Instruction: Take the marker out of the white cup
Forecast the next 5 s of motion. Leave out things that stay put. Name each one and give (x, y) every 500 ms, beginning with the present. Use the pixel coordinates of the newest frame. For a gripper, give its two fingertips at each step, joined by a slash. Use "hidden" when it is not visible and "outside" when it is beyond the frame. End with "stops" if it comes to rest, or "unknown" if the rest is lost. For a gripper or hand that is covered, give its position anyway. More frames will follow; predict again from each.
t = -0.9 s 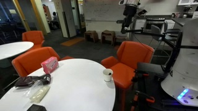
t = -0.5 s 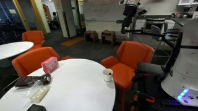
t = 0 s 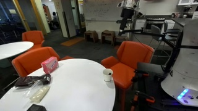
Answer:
gripper: (120, 34)/(119, 36) (119, 48)/(115, 51) (115, 56)/(111, 60) (112, 63)/(108, 66) (112, 65)/(108, 69) (111, 69)/(107, 72) (110, 71)/(108, 72) (110, 72)/(108, 74) (109, 73)/(107, 75) (109, 74)/(107, 76) (108, 75)/(107, 76)

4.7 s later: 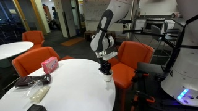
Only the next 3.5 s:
marker with black cap: (108, 77) (107, 72) (106, 68) (100, 66) (90, 67) (87, 69) (86, 73) (86, 76)
gripper: (109, 75)/(107, 76) (107, 74)/(106, 75) (107, 67)/(106, 68) (104, 64)/(103, 65) (91, 67)/(90, 68) (88, 69)/(87, 70) (87, 71)/(85, 71) (87, 73)/(84, 74)

